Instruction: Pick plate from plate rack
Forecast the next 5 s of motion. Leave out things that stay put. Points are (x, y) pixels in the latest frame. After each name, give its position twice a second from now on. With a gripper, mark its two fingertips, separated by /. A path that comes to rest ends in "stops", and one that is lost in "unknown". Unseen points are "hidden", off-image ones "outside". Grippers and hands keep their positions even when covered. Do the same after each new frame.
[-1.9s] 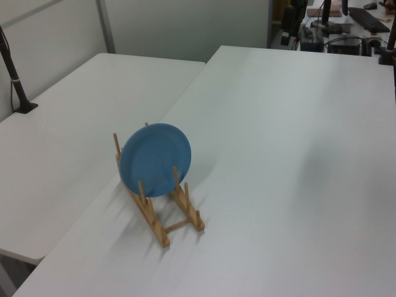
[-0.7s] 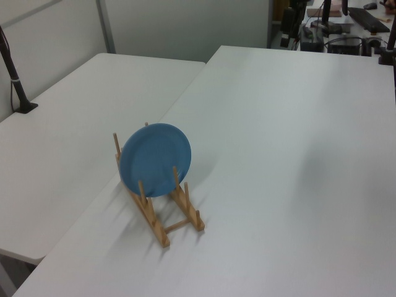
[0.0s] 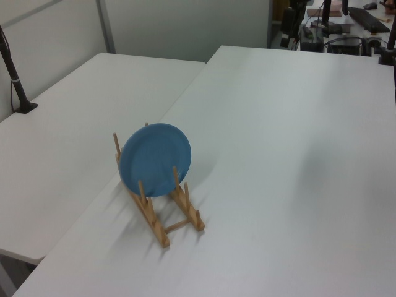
gripper: (292, 39)/(284, 47) (291, 38)/(288, 47) (270, 36)/(272, 50) (231, 57)/(229, 78) (209, 83)/(204, 107) (193, 93)/(183, 117) (184, 101)/(172, 126) (181, 114)/(170, 138) (177, 120)/(170, 137) (175, 125)/(170, 134) (172, 128)/(171, 130)

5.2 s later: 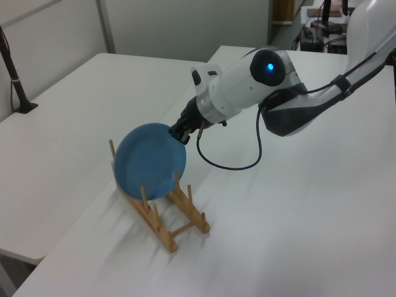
blue plate: (150, 161) (147, 155) (147, 121) (176, 102) (228, 99) (271, 103) (285, 117) (286, 129) (286, 133) stops
gripper: (172, 130)/(171, 132) (169, 124)/(169, 126) (171, 91)/(170, 93) (195, 73)/(194, 74) (239, 73)/(238, 75) (268, 75)/(269, 76) (286, 93)/(286, 94) (278, 108)/(279, 109) (276, 107)/(279, 113) (272, 92)/(277, 105) (280, 59)/(274, 71)

